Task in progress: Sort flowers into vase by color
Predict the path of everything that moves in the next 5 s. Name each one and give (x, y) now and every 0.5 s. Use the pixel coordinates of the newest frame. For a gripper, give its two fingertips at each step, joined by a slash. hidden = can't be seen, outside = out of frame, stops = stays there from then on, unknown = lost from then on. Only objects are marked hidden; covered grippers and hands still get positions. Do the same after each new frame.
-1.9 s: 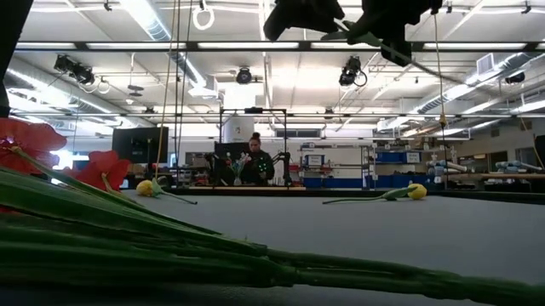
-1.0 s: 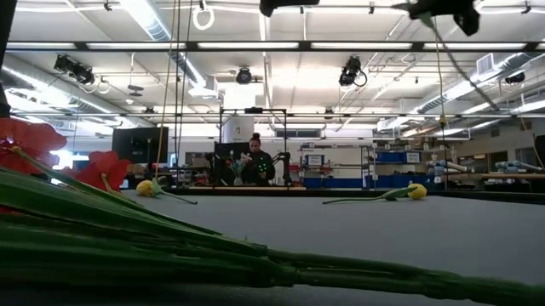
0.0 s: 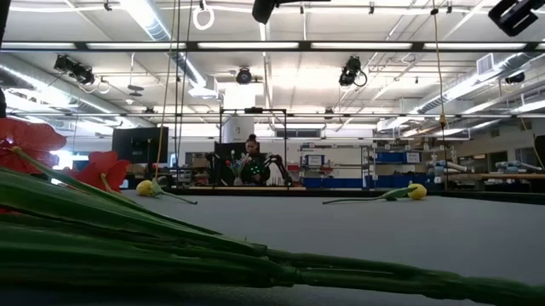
robot's left gripper: outside outside outside outside outside outside (322, 8)/outside (311, 33)/(327, 9) (307, 58)/(323, 39) (307, 118)/(322, 106) (248, 144)/(262, 138)
robot's right gripper: outside outside outside outside outside outside outside outside outside outside (357, 27)/(364, 58)

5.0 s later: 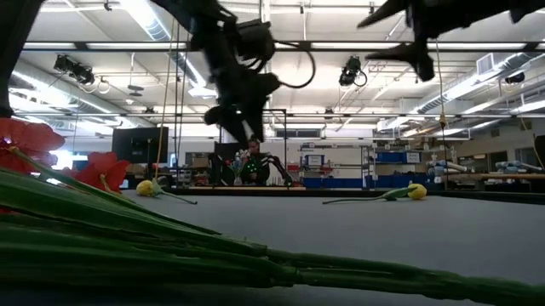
red flower bunch: (66, 185) (66, 185) (66, 185) (83, 181) (100, 176) (163, 87) hidden hidden hidden hidden hidden
robot's left gripper: (248, 144)/(262, 138) (166, 168)/(184, 161) (90, 169)/(110, 170) (61, 194)/(84, 195) (83, 194)/(87, 194) (159, 100)/(160, 99) outside outside outside outside outside
robot's right gripper: (357, 27)/(364, 58) (328, 77)/(339, 102) (316, 90)/(327, 114) (312, 100)/(324, 124) (312, 98)/(322, 121) (315, 53)/(320, 78) outside/(324, 16) (323, 11)/(327, 38) (327, 21)/(330, 44) stops

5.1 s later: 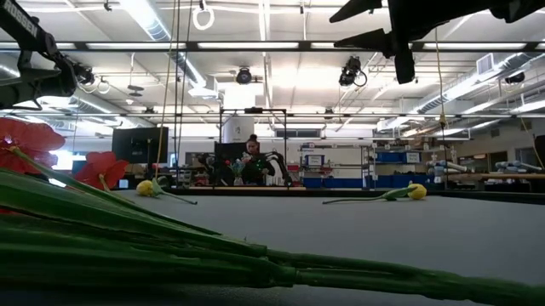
red flower bunch with long leaves: (153, 234) (153, 234) (153, 234) (153, 234) (153, 234) (153, 234) (152, 236) (150, 237) (156, 246) (145, 205) (230, 174)
robot's left gripper: outside outside outside outside outside outside outside (168, 31)/(158, 10) (167, 33)/(156, 12) (176, 41)/(169, 23) (183, 39)/(182, 20)
robot's right gripper: (329, 22)/(333, 46) (328, 31)/(333, 55) (329, 31)/(334, 55) (323, 25)/(328, 51) (329, 4)/(332, 37) (278, 39)/(287, 73) (201, 76)/(220, 110) (163, 156)/(193, 205) (180, 229)/(191, 252) (186, 206)/(187, 207) (275, 148)/(275, 148)

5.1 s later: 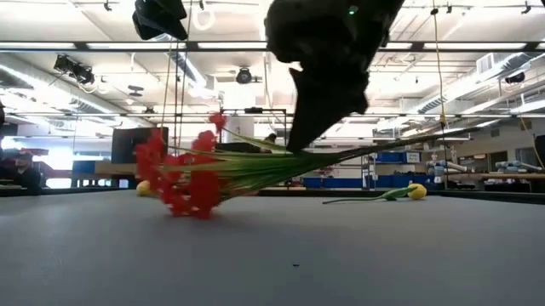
red flower bunch with long leaves: (247, 168) (272, 192) (282, 193) (283, 162) (262, 112) hidden hidden (292, 3) (283, 7) (268, 13) (235, 16)
robot's left gripper: (184, 38)/(183, 19) (184, 40)/(185, 22) (176, 46)/(176, 29) (179, 47)/(183, 30) (180, 39)/(187, 20) outside outside outside outside outside outside
robot's right gripper: (291, 152)/(292, 152) (256, 131)/(279, 147) (282, 212)/(300, 213) (294, 204)/(294, 204) (251, 76)/(251, 76) outside outside outside outside outside outside

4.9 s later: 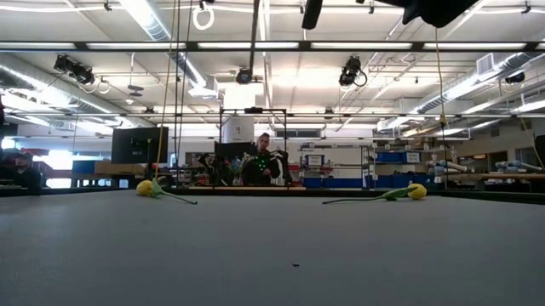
red flower bunch with long leaves: (255, 17) (155, 12) (80, 11) (43, 17) (12, 9) (31, 15) (48, 17) (59, 22) (52, 25) hidden hidden
robot's right gripper: outside outside (260, 28)/(264, 41) (222, 39)/(227, 52) (186, 26)/(191, 41) (182, 22)/(186, 38) (179, 14)/(182, 31) (180, 13)/(183, 30) (183, 21)/(187, 37) (192, 36)/(196, 50) (193, 36)/(198, 50)

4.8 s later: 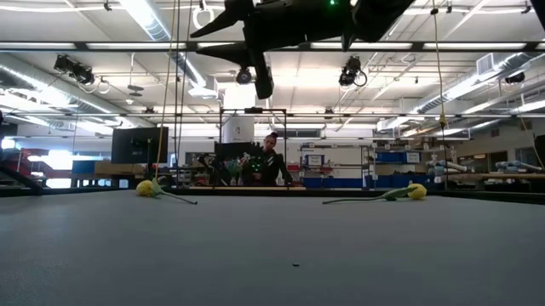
yellow flower with green stem: (392, 195) (392, 195) (392, 195) (392, 195) (392, 195) (392, 195) (392, 195) (392, 195) (392, 195) (386, 195) (379, 195)
robot's left gripper: outside outside outside outside outside outside outside (90, 12)/outside (106, 44)/(119, 7) (110, 49)/(129, 15) (105, 56)/(125, 30)
robot's right gripper: (193, 36)/(197, 50) (192, 34)/(197, 49) (193, 34)/(197, 49) (191, 36)/(195, 52) (191, 48)/(196, 64) (191, 61)/(197, 77) (205, 86)/(212, 99) (318, 161)/(329, 164) (377, 180)/(388, 179) (380, 194)/(390, 195) (379, 201)/(380, 201)

